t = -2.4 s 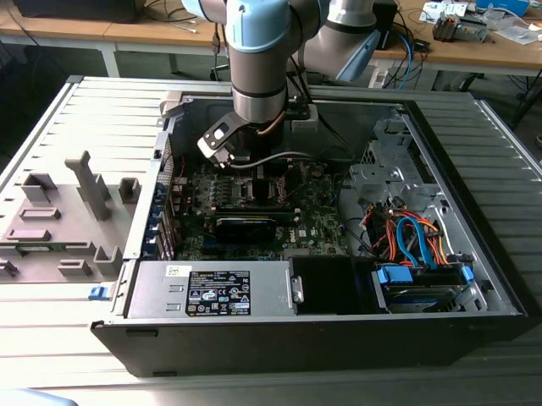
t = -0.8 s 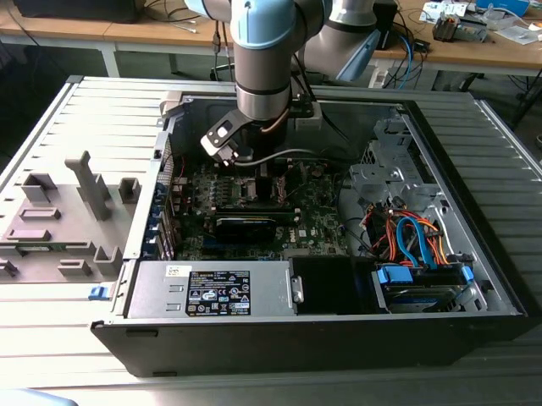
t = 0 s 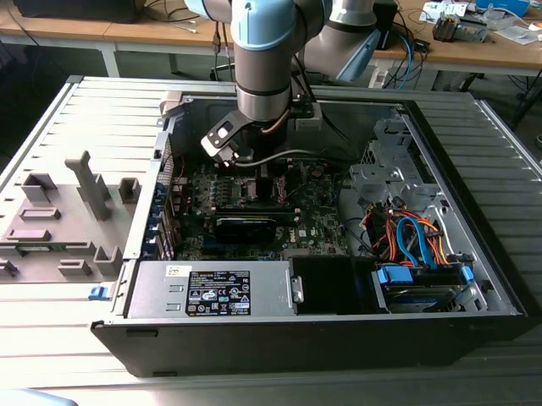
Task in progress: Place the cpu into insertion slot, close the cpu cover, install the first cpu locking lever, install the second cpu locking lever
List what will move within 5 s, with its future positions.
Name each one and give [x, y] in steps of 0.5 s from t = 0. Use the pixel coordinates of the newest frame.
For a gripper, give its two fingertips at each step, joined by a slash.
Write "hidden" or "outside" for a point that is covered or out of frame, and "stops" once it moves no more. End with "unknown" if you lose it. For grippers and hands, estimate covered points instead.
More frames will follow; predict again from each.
gripper: [265, 200]/[264, 180] [265, 199]/[264, 179] [265, 199]/[265, 179] [266, 197]/[265, 176] [266, 196]/[265, 177] [265, 192]/[265, 183] [265, 186]/[265, 186] [266, 183]/[266, 183] [266, 176]/[266, 176] [266, 171]/[266, 171] [268, 166]/[268, 165]

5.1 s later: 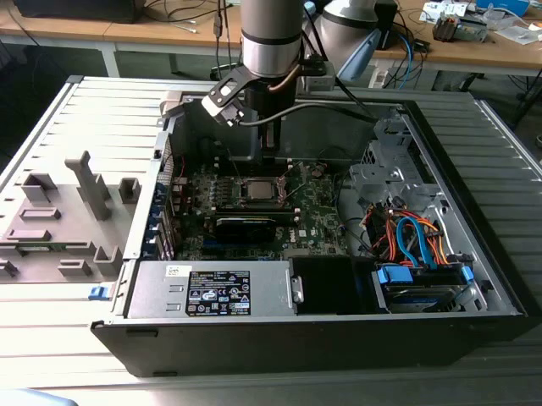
gripper: [268, 165]/[268, 165] [269, 168]/[269, 168] [270, 167]/[270, 166] [271, 162]/[271, 162] [271, 159]/[271, 159] [271, 159]/[271, 159] [271, 159]/[271, 159] [273, 159]/[273, 159] [279, 159]/[279, 159] [283, 160]/[283, 159] [285, 160]/[285, 160]

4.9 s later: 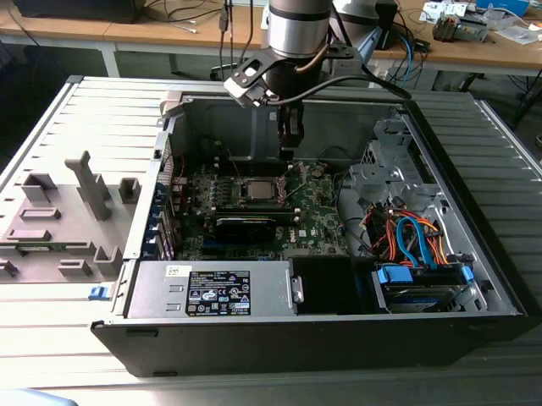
gripper: [285, 160]/[285, 160] [287, 160]/[287, 160] [288, 160]/[288, 160] [289, 160]/[289, 160] [291, 160]/[291, 160] [292, 160]/[292, 160] [294, 160]/[294, 160] [297, 161]/[297, 160] [300, 161]/[300, 161] stops

